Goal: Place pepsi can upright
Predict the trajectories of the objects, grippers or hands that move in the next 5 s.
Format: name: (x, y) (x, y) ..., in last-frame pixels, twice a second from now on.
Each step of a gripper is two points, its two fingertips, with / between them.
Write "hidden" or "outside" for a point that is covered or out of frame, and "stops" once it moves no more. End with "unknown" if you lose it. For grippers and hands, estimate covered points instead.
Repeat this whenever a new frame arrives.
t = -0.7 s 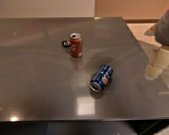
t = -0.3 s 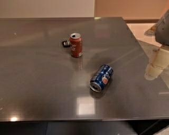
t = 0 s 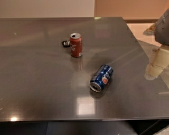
robot gripper: (144, 33)/(149, 79) (130, 36)/(144, 83) (116, 41)/(140, 88) (103, 49)/(136, 94) (91, 58)/(133, 101) (86, 59)/(127, 96) (81, 61)/(122, 92) (77, 63)/(118, 88) (78, 66)/(118, 90) (82, 71)/(115, 90) (90, 77)/(109, 89)

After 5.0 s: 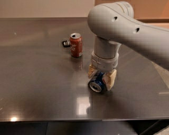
blue pepsi can: (101, 79) (101, 73) (101, 68) (100, 63) (99, 59) (100, 58) (103, 58) (107, 59) (111, 61) (112, 63) (113, 65)
robot gripper: (90, 77)/(109, 89) (89, 70)/(107, 83) (89, 64)/(105, 77) (89, 57)/(103, 71) (91, 50)/(102, 66) (96, 47)/(102, 65) (101, 47)/(104, 64) (107, 48)/(108, 65) (112, 50)/(111, 67) (114, 53)/(112, 68) (115, 54)/(112, 70)

